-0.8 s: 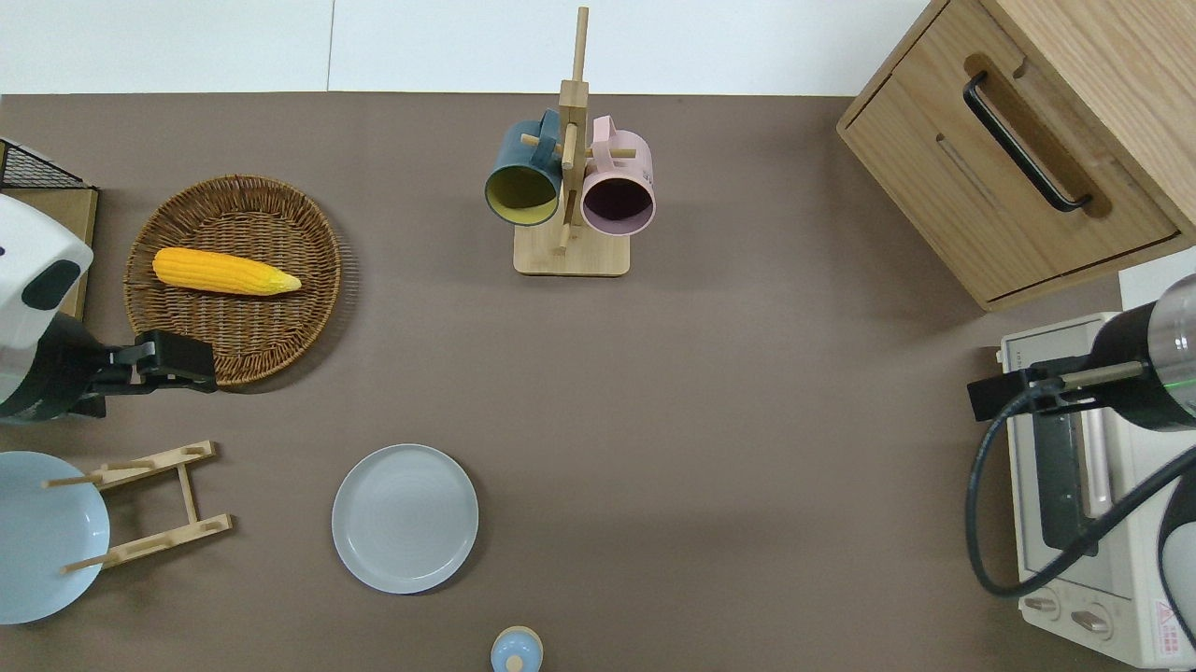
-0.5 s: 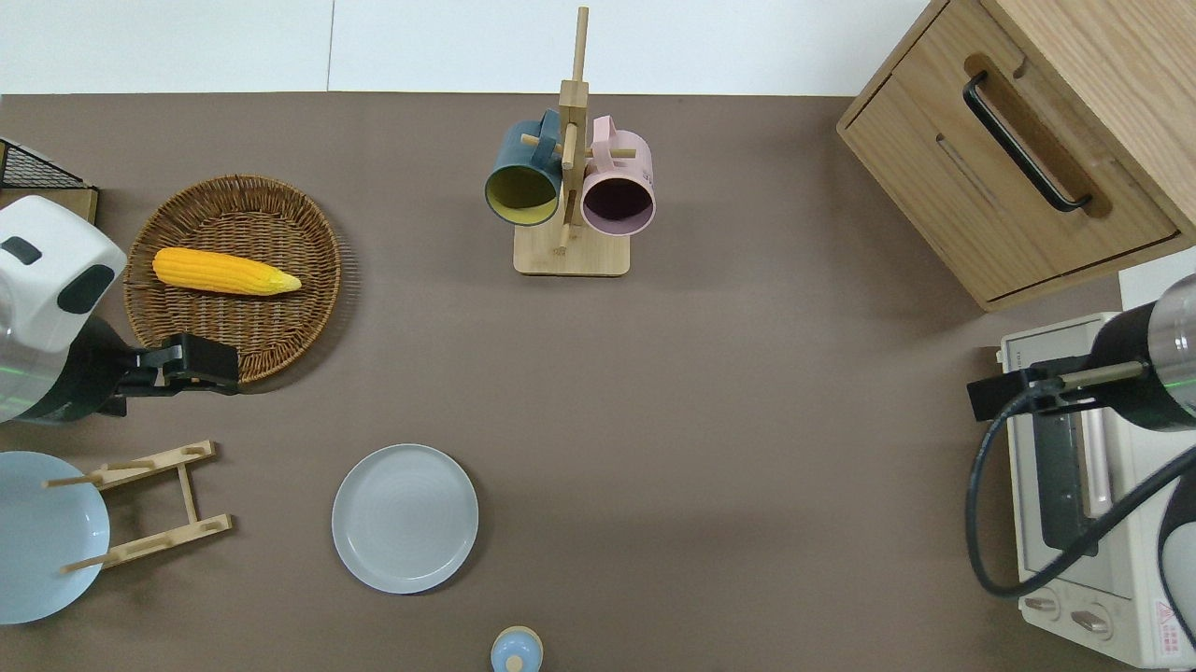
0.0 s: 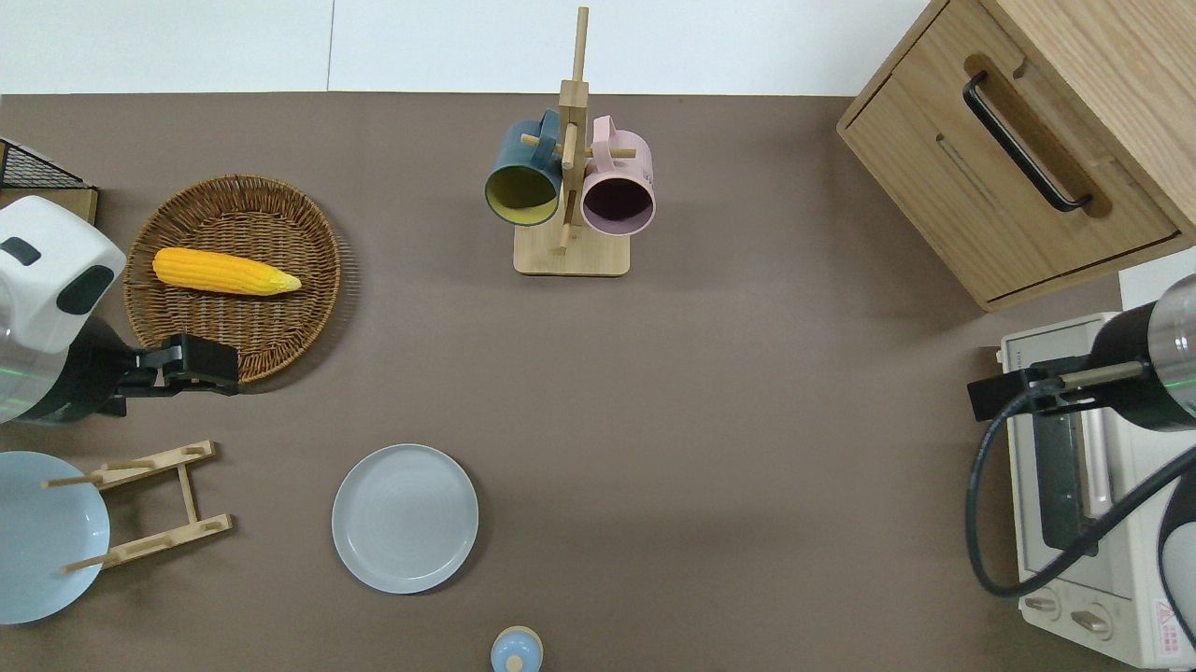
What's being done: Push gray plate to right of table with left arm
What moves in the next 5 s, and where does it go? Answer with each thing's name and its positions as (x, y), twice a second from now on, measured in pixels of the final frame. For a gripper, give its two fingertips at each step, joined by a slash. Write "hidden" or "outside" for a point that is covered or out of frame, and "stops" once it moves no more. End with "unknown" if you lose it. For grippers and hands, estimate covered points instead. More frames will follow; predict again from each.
gray plate: (406, 519) (406, 519) (406, 519) (406, 519) (406, 519) (411, 517) (416, 515) (433, 509) (473, 503) (553, 494) (623, 489)
robot's left gripper: (232, 385)/(127, 406) (231, 419)/(128, 441) (272, 487)/(180, 506) (306, 523)/(228, 544) (342, 524)/(273, 542) (371, 524)/(330, 533) (353, 527)/(350, 528) (363, 526)/(361, 526) (426, 522)/(424, 522) (503, 516)/(501, 516) (568, 511)/(567, 512)

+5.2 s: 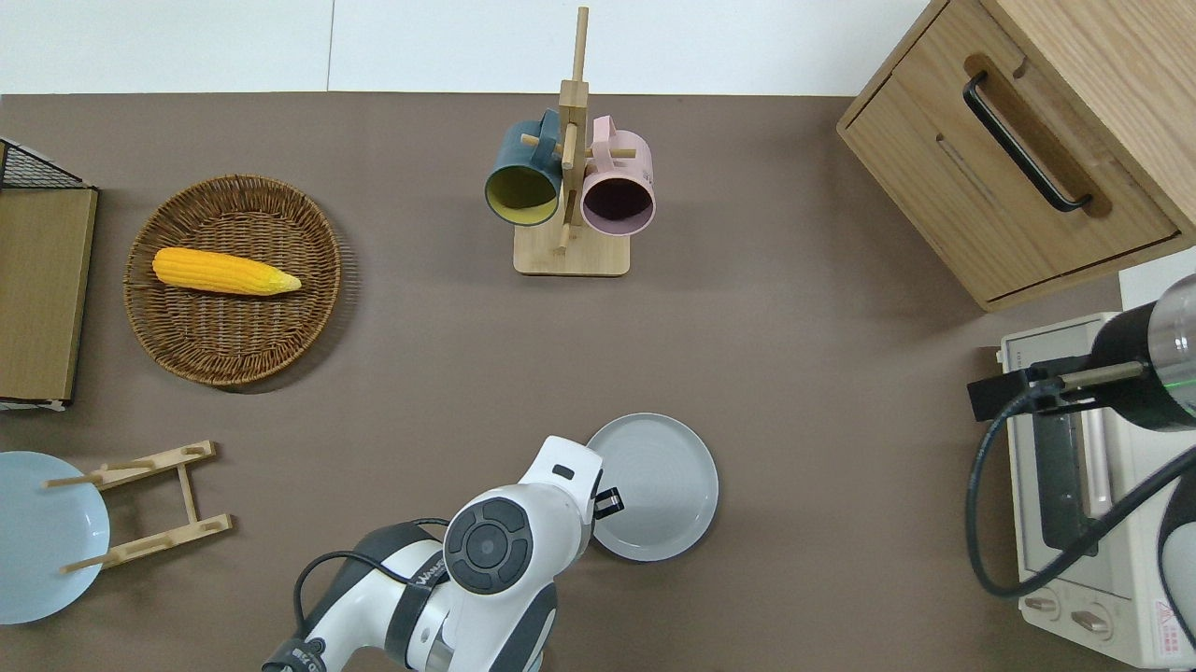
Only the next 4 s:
gray plate: (647, 487) (673, 491) (694, 486) stops
robot's left gripper: (585, 512)/(583, 513) (619, 515)/(617, 516) (638, 513)/(635, 514) (657, 493)/(599, 514) (583, 449)/(516, 469) (456, 411)/(376, 425) (320, 379)/(232, 398) (177, 392)/(70, 411) (158, 416)/(49, 433)

